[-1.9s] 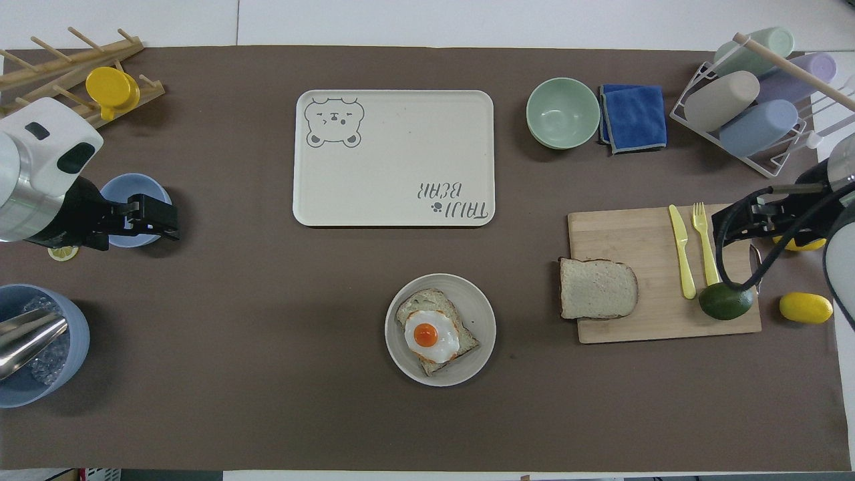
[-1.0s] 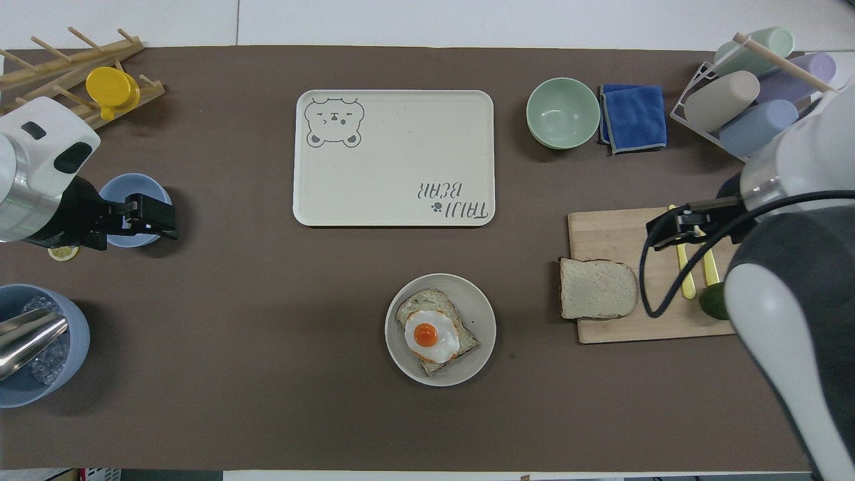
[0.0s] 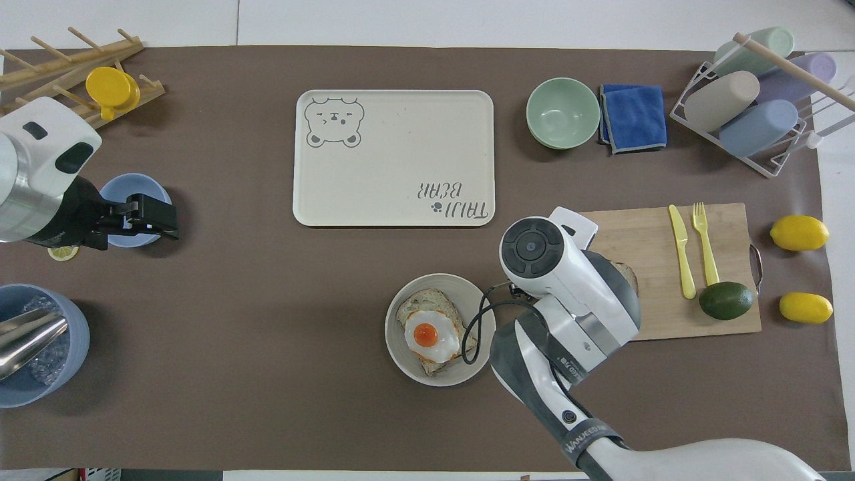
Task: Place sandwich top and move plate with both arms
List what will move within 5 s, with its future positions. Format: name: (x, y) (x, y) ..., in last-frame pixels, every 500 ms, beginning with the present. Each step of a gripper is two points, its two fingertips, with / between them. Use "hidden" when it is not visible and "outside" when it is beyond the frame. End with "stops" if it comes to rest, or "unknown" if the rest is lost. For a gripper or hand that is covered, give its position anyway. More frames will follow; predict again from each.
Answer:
plain bread slice: (597, 289) (597, 289) (596, 286) (526, 287) (447, 310) (441, 314) stops
robot's left gripper: (171, 229)/(103, 240) (171, 228)/(104, 239) (172, 228)/(104, 239) (172, 228)/(104, 239) (171, 228)/(104, 238) (171, 220)/(104, 231) (173, 220)/(106, 230) (259, 230)/(199, 242) (355, 266)/(306, 275) (376, 298)/(333, 307) (391, 315)/(352, 323)
robot's right gripper: (586, 272)/(539, 285) (590, 274)/(548, 288) (575, 282)/(567, 285) (493, 286)/(489, 288) (420, 318)/(417, 319) (418, 313)/(397, 321) (535, 244)/(476, 248) (745, 235)/(674, 234) (763, 232)/(696, 239) (802, 228)/(732, 234) (810, 234)/(740, 238)

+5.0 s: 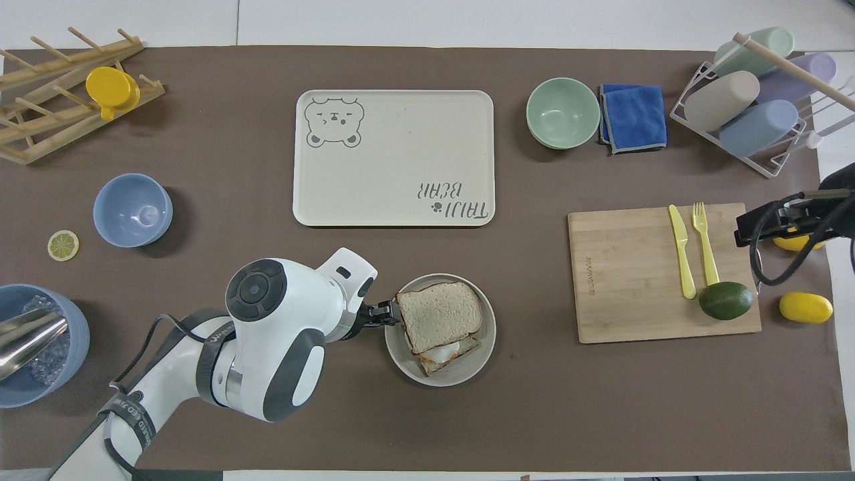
plain bread slice: (438, 315) (438, 315) (438, 315) (438, 314) (421, 278) (391, 227) (373, 165) (372, 142) stops
round white plate: (440, 329) (440, 329) (440, 329) (440, 329) (424, 294) (396, 245) (379, 183) (377, 160) stops
bread slice with fried egg: (436, 331) (436, 331) (436, 331) (436, 331) (421, 298) (395, 249) (377, 186) (375, 162) stops
robot's left gripper: (391, 316)/(353, 324) (396, 324)/(366, 331) (396, 330)/(376, 334) (391, 334)/(389, 335) (387, 325)/(385, 326) (321, 225)/(319, 225) (321, 171)/(319, 172) (328, 170)/(324, 171) (306, 144)/(268, 160) (207, 157)/(152, 170) (157, 213)/(89, 220)

